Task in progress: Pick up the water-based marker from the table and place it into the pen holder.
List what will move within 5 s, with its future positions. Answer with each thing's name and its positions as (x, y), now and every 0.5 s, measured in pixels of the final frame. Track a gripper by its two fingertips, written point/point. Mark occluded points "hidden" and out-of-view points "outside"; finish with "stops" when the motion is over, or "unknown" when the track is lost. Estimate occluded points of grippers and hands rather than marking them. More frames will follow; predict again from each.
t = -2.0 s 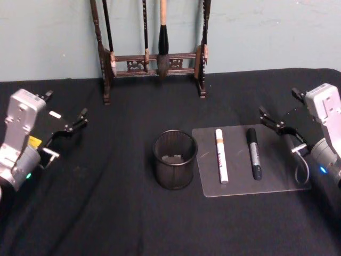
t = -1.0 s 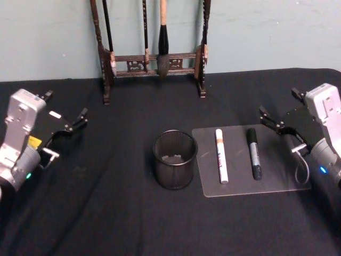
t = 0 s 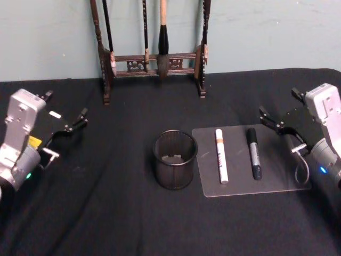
robot's right gripper: (263, 111)/(295, 94) (259, 115)/(289, 97) (250, 130)/(278, 115) (240, 143)/(269, 131) (241, 149)/(269, 138) (241, 152)/(269, 141) (241, 154)/(268, 143) (240, 153)/(267, 142) (239, 152)/(266, 141) (240, 152)/(266, 140) (245, 149)/(260, 143)

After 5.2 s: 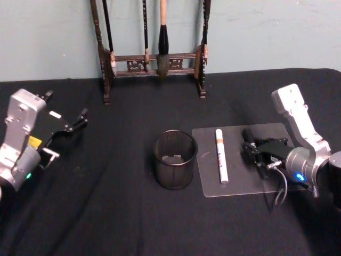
black marker: (256, 154) (251, 133) (246, 113) (225, 109) (193, 117) (171, 124) (166, 129) (165, 133) (167, 140) (169, 146) (169, 148)
robot's right gripper: (248, 148)/(258, 144) (249, 145)/(255, 143) (242, 109)/(248, 105) (215, 93)/(221, 89) (180, 107)/(185, 102) (161, 117)/(166, 112) (156, 123)/(162, 118) (156, 124)/(162, 118) (150, 128)/(166, 112) (150, 129)/(173, 107) (187, 106)/(213, 88)

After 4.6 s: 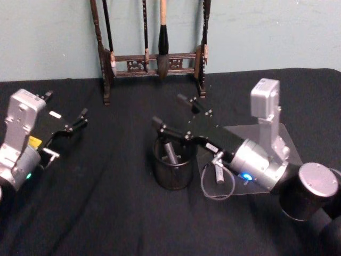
white marker with orange band: (217, 156) (217, 156) (217, 156) (217, 156) (217, 156) (217, 156) (217, 156) (219, 155) (222, 153) (223, 152) (217, 130)
robot's right gripper: (154, 124)/(178, 102) (196, 105)/(223, 87) (217, 126)/(244, 110) (208, 142)/(233, 127) (205, 147)/(230, 132) (205, 152)/(230, 137) (205, 154)/(229, 139) (206, 153)/(227, 140) (212, 149)/(222, 143) (215, 148)/(220, 145) (209, 125)/(214, 122)

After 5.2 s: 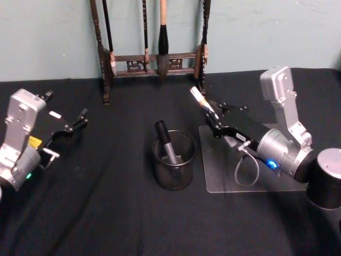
white marker with orange band: (213, 117) (188, 113) (175, 120) (168, 124) (168, 129) (170, 136) (171, 144) stops
robot's right gripper: (205, 111)/(209, 108) (180, 106)/(185, 103) (167, 113)/(171, 110) (160, 119)/(165, 116) (160, 120)/(166, 115) (153, 123)/(170, 111) (162, 106)/(188, 92) (219, 85)/(248, 75) (235, 110)/(265, 98) (235, 116)/(264, 103) (235, 115)/(265, 102)

